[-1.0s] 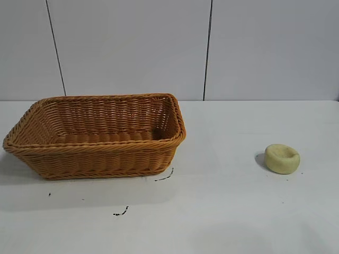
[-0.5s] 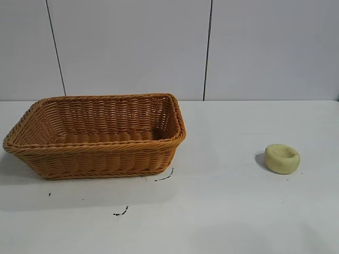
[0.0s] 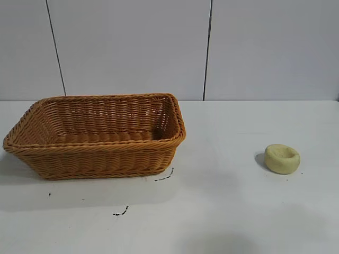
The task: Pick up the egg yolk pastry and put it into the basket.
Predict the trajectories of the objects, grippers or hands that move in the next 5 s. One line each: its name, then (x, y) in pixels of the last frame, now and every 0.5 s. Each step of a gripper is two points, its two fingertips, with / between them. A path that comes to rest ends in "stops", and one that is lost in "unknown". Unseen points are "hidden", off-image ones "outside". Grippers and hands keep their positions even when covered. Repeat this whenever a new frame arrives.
pale yellow egg yolk pastry: (282, 159) (282, 159) (282, 159) (282, 159) (282, 159) (282, 159) (282, 158) (289, 130) (285, 72) (191, 46) (122, 112)
robot's right gripper: outside outside (295, 114)/(323, 113) (265, 139)/(290, 136) (261, 154)/(285, 151) (262, 156)/(285, 153) (270, 158)/(279, 157) (278, 130)/(283, 129) (278, 69)/(282, 68) (178, 44)/(183, 44) (106, 114)/(111, 112)

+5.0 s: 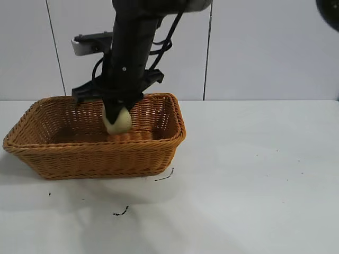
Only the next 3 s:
pale yellow egg yolk pastry: (117, 118) (118, 139) stops
robot's right gripper: (106, 118)/(111, 117) (101, 98)/(127, 92) (224, 69)/(246, 67) (278, 67)/(303, 67) (330, 61)/outside outside outside

